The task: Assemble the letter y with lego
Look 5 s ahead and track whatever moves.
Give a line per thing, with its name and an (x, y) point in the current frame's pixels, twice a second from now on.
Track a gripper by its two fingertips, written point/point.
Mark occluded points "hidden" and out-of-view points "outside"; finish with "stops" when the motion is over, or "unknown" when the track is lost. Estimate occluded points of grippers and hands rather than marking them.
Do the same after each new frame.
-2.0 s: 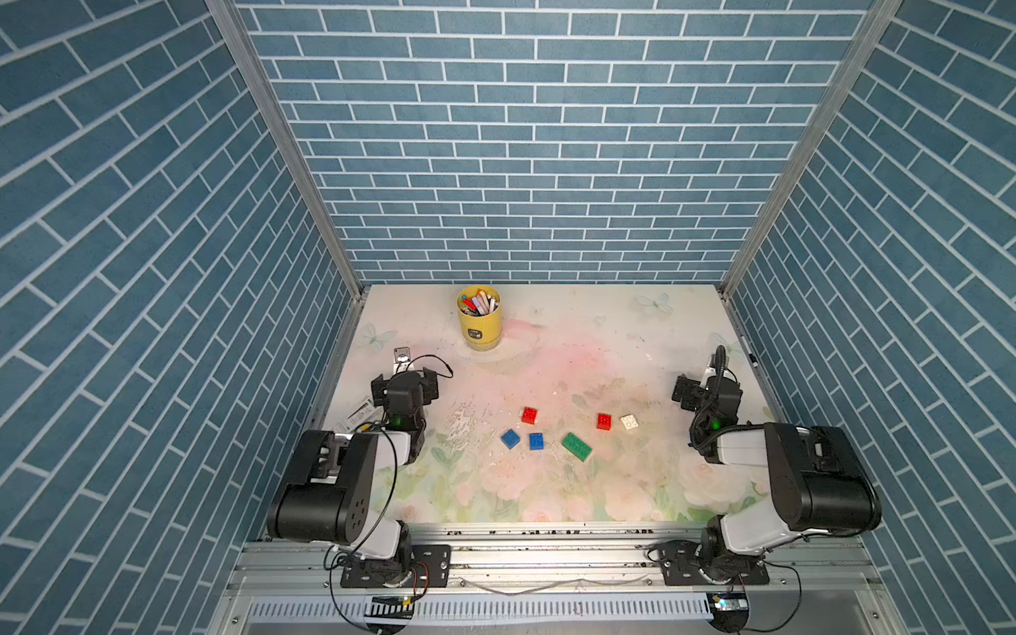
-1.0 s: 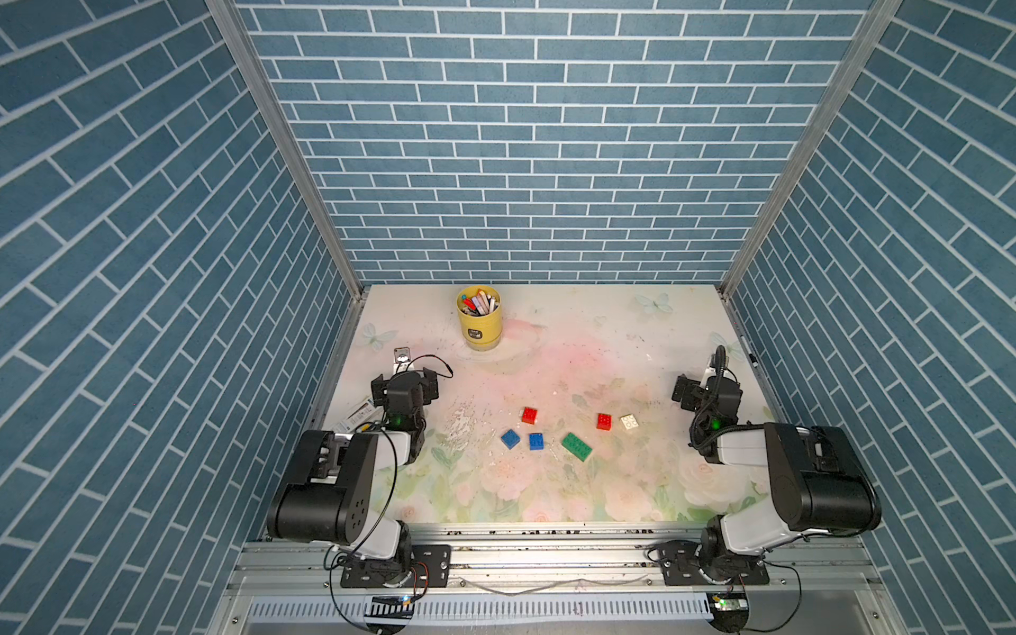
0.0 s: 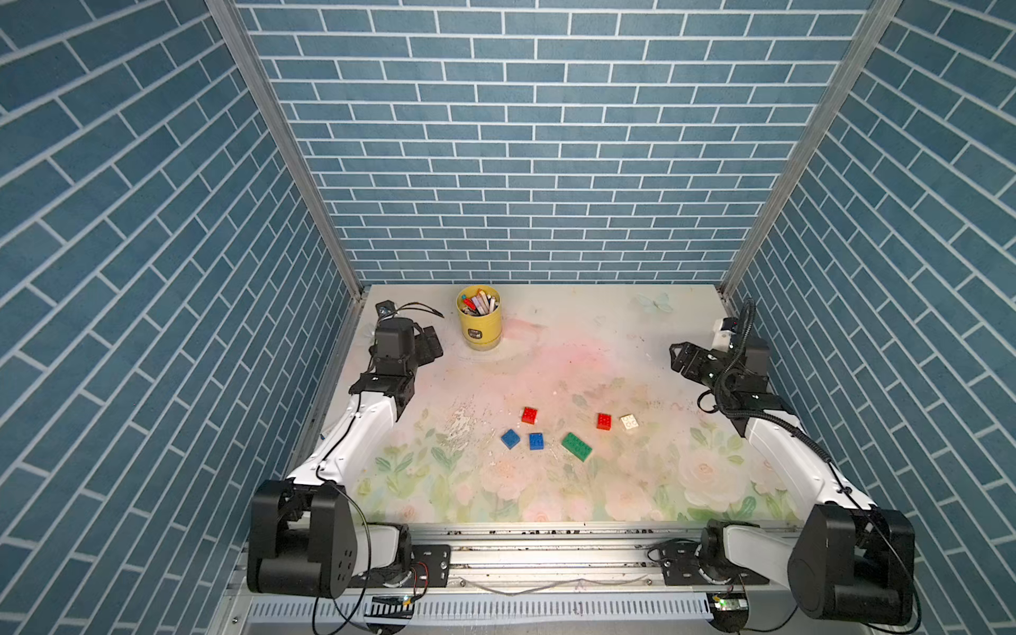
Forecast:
small blue lego brick: (537, 441) (537, 441) (537, 441) (537, 441) (537, 441) (537, 442) (538, 441) (537, 428) (543, 417) (548, 412) (544, 406)
robot's left gripper: (392, 344)/(429, 332) (430, 388)/(456, 379) (444, 440)/(469, 427) (443, 448)/(469, 434) (443, 450)/(468, 436) (443, 451)/(468, 437) (444, 453)/(470, 440) stops
robot's right gripper: (671, 348)/(698, 359) (609, 387)/(629, 390) (554, 413)/(574, 411) (529, 428)/(551, 423) (526, 439)/(546, 434) (526, 444)/(543, 439) (532, 447)/(544, 444) (524, 434)/(536, 432) (539, 416)/(551, 415) (542, 415)/(553, 412) (540, 408)/(550, 404)

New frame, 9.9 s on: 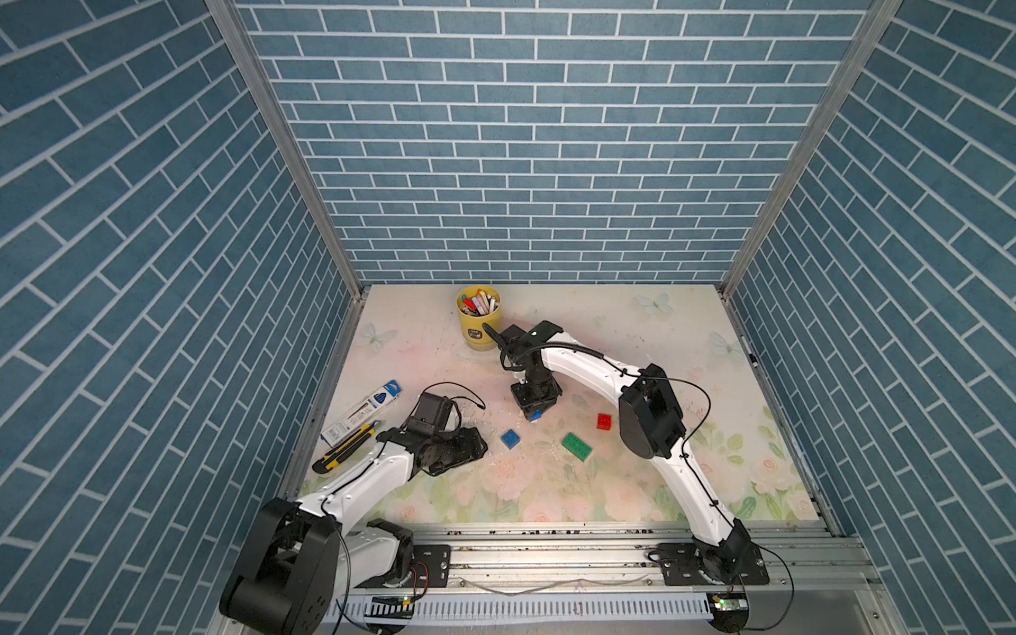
small blue lego brick: (535, 413) (537, 410) (552, 398) stops
robot's left gripper: (461, 458)/(486, 448) (461, 458)/(486, 448) (461, 459)/(487, 450) (469, 451)/(496, 444) (479, 450)/(506, 446) (478, 450)/(506, 446) (480, 451)/(508, 448) (485, 449)/(513, 447) (513, 439)/(541, 442) stops
robot's right gripper: (527, 419)/(538, 415) (531, 413)/(542, 410) (543, 406)/(562, 400) (563, 408)/(585, 401) (569, 458)/(595, 450) (574, 460)/(598, 455) (585, 454)/(606, 451) (591, 447)/(614, 443) (594, 423)/(618, 424) (596, 421)/(612, 422) (597, 418)/(609, 419)

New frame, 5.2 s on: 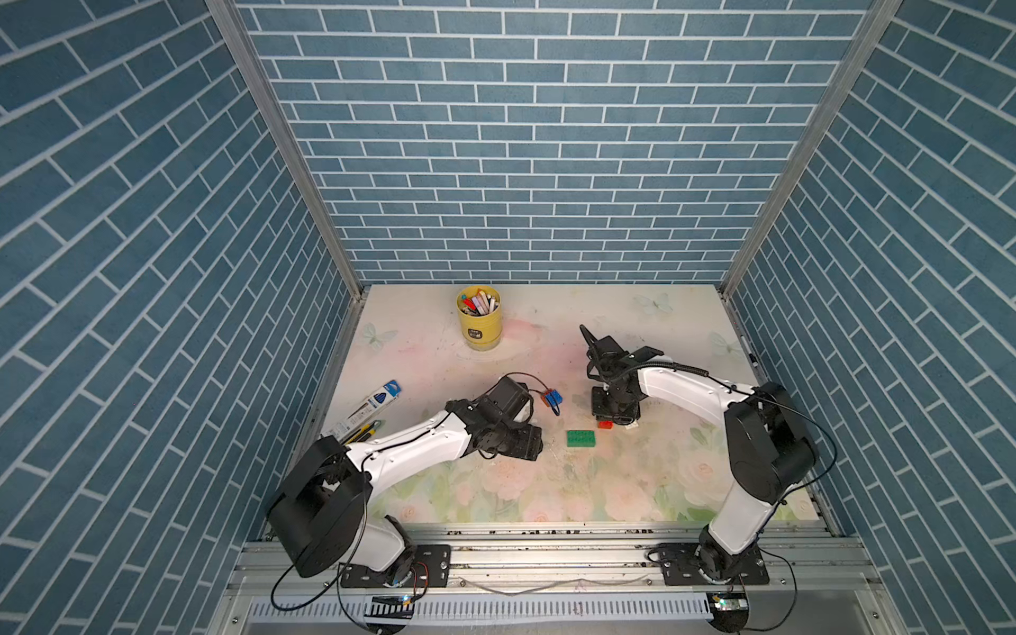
robot's right gripper: (599, 419)/(610, 420) (590, 427)/(601, 427) (590, 433)/(602, 434) (590, 435)/(601, 435) (589, 436)/(601, 436) (580, 430)/(599, 430) (602, 417)/(626, 418) (614, 428)/(639, 429) (618, 430)/(639, 430) (621, 427)/(633, 426) (591, 410)/(604, 407)

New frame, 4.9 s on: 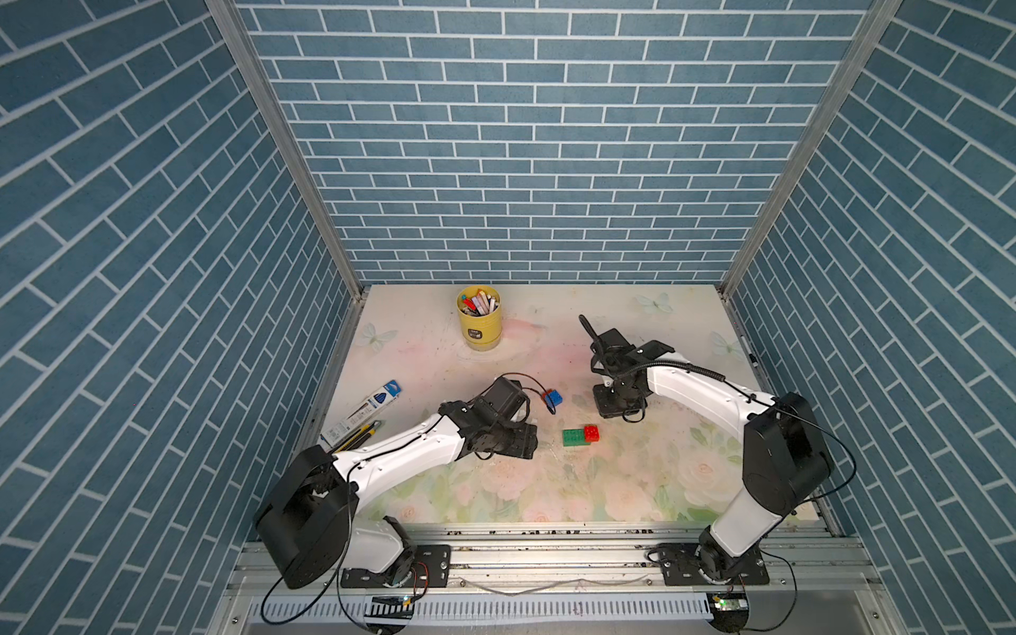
robot's left gripper: (507, 440)/(536, 445) (471, 440)/(502, 440) (469, 441)/(499, 440) (474, 446)/(501, 444) (514, 428)/(540, 428) (529, 429)/(552, 429) (532, 431)/(550, 431) (535, 429)/(547, 429) (534, 424)/(547, 424) (533, 427)/(546, 428) (541, 430)/(554, 430)
robot's right gripper: (602, 414)/(614, 412) (555, 422)/(566, 418) (535, 439)/(547, 435) (538, 437)/(558, 431) (590, 425)/(611, 425) (601, 429)/(622, 430) (608, 428)/(629, 430) (608, 428)/(629, 429) (606, 434)/(625, 435) (590, 438)/(608, 438) (589, 439)/(607, 439)

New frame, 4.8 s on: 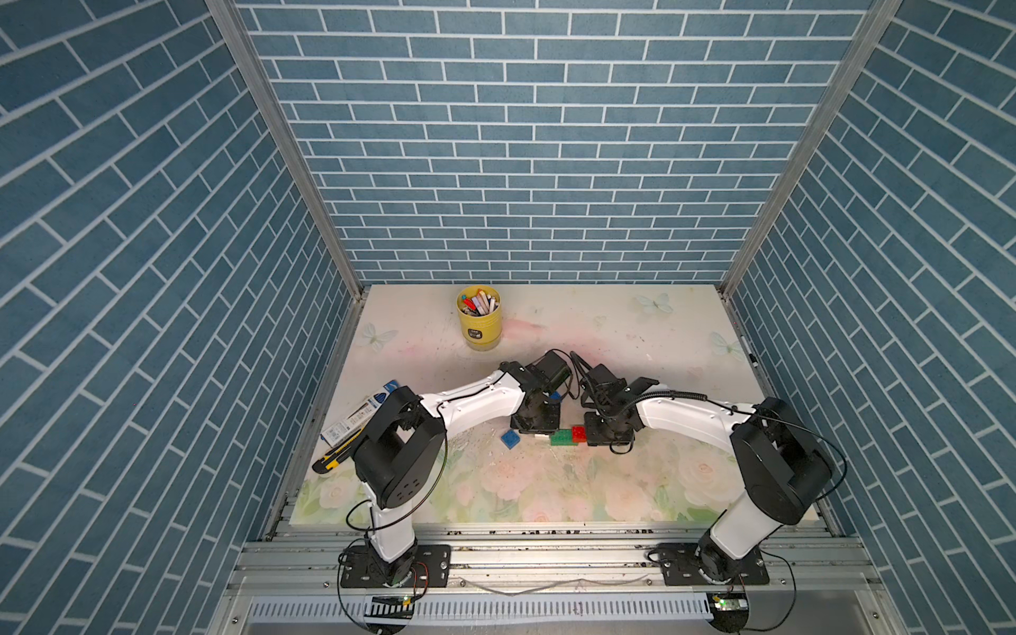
robot's left gripper: (538, 429)/(550, 429) (545, 432)/(558, 432) (545, 430)/(558, 431) (544, 429)/(556, 429) (544, 427)/(557, 429) (541, 424)/(556, 427) (540, 417)/(560, 422) (520, 421)/(547, 428) (484, 429)/(513, 432) (473, 436)/(502, 436) (472, 437)/(501, 437)
robot's right gripper: (588, 440)/(606, 439) (590, 437)/(608, 438) (591, 435)/(610, 435) (594, 434)/(613, 434) (599, 433)/(618, 434) (602, 432)/(621, 433) (601, 429)/(622, 430) (588, 422)/(616, 418) (562, 424)/(585, 415) (548, 432)/(568, 422) (548, 447)/(563, 436)

